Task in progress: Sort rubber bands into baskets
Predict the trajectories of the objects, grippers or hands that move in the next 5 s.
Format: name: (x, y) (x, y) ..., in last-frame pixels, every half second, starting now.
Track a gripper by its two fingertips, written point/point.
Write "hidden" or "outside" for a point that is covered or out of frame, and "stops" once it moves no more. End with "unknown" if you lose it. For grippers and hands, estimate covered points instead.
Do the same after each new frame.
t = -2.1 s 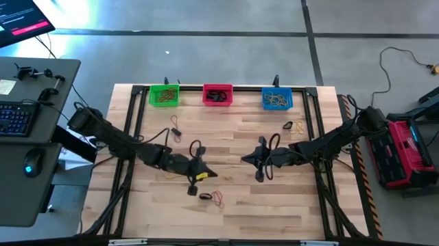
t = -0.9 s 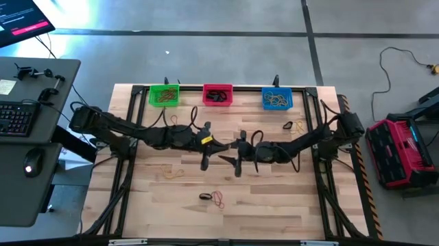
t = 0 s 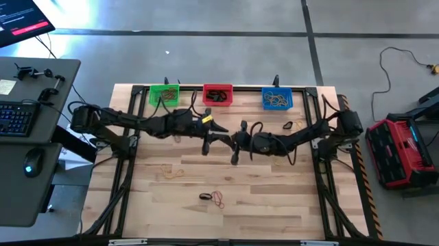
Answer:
tan rubber band: (222, 136) (228, 122) (250, 94) hidden (270, 99) stops
robot's left gripper: (229, 131)/(228, 135) (226, 119)/(226, 127) (220, 116)/(220, 123) (217, 106)/(218, 113) (217, 110)/(217, 118) (218, 113)/(217, 120) stops
robot's right gripper: (219, 138)/(219, 138) (226, 120)/(226, 120) (250, 93)/(250, 93) (269, 84)/(269, 84) (273, 93)/(273, 93) (273, 95)/(273, 95) (271, 96)/(271, 96) (272, 97)/(272, 97) (275, 98)/(275, 98) (274, 95)/(274, 95) (272, 97)/(273, 97)

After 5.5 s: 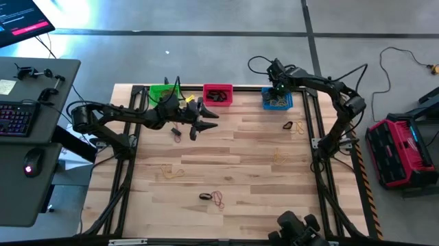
robot's left gripper: (219, 118)/(218, 125) (219, 120)/(218, 127) (219, 122)/(219, 126) (220, 132)/(220, 134) (224, 138)/(224, 138) (225, 140)/(225, 140) (225, 148)/(225, 148) stops
robot's right gripper: (272, 96)/(277, 94) (271, 98)/(272, 98) (268, 104)/(268, 104) (270, 143)/(270, 143) (276, 152)/(280, 148) (277, 154)/(281, 149) (275, 158)/(276, 155) (273, 157)/(273, 157) (258, 145)/(258, 145) (255, 121)/(255, 121) (268, 96)/(268, 96)

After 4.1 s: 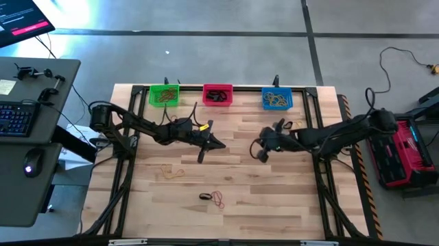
robot's right gripper: (255, 141)/(255, 141) (256, 116)/(256, 116) (272, 92)/(272, 92) (277, 87)/(277, 87) (277, 89)/(277, 89) (277, 94)/(277, 94) (273, 99)/(273, 99) (271, 97)/(276, 96) (268, 93)/(274, 90) (274, 94)/(274, 94) (281, 126)/(284, 124)

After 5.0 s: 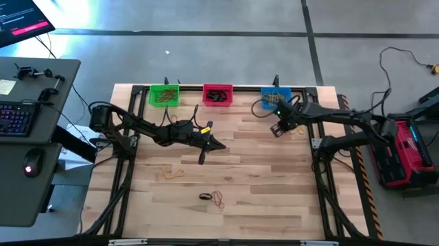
robot's left gripper: (226, 148)/(226, 148) (226, 148)/(226, 148) (226, 148)/(226, 148) (226, 148)/(226, 148) (226, 144)/(226, 144) (225, 139)/(225, 140) (226, 134)/(226, 134) (218, 126)/(218, 126) (205, 123)/(205, 123) (202, 125)/(202, 125) (202, 127)/(202, 127)
robot's right gripper: (281, 126)/(284, 124) (282, 127)/(286, 124) (281, 127)/(286, 124) (282, 129)/(283, 129) (267, 126)/(267, 126) (244, 121)/(244, 121) (230, 107)/(230, 107) (223, 96)/(223, 96) (218, 92)/(218, 92) (218, 96)/(218, 96) (218, 96)/(221, 94)

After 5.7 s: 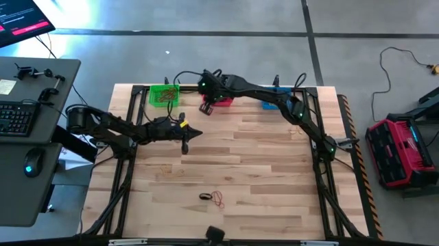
robot's left gripper: (203, 133)/(203, 133) (202, 139)/(202, 139) (199, 139)/(199, 139) (187, 145)/(187, 145) (178, 143)/(179, 145) (177, 139)/(178, 143) (179, 141)/(179, 142) (179, 142)/(179, 142) (179, 133)/(179, 133) (182, 125)/(182, 125) (180, 116)/(180, 116)
robot's right gripper: (207, 98)/(207, 98) (202, 101)/(202, 101) (213, 108)/(213, 108) (235, 128)/(235, 128) (238, 135)/(238, 135) stops

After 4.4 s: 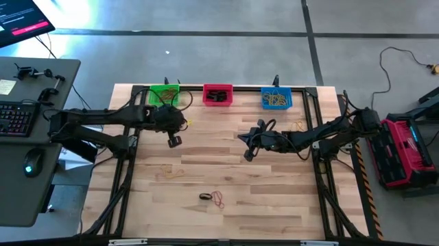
robot's left gripper: (181, 126)/(181, 126) (181, 119)/(181, 119) (171, 100)/(171, 100) (163, 82)/(163, 82) (161, 84)/(161, 84) (162, 94)/(162, 94) (163, 97)/(164, 98) (172, 91)/(175, 95) (189, 102)/(191, 105) (200, 128)/(200, 132) (200, 133)/(201, 137)
robot's right gripper: (238, 136)/(238, 136) (238, 138)/(238, 138) (238, 138)/(238, 138) (238, 138)/(238, 138) (238, 138)/(238, 138) (238, 138)/(238, 138) (238, 138)/(238, 138) (237, 142)/(237, 142) (252, 140)/(252, 140) (281, 134)/(281, 134) (291, 127)/(296, 125)

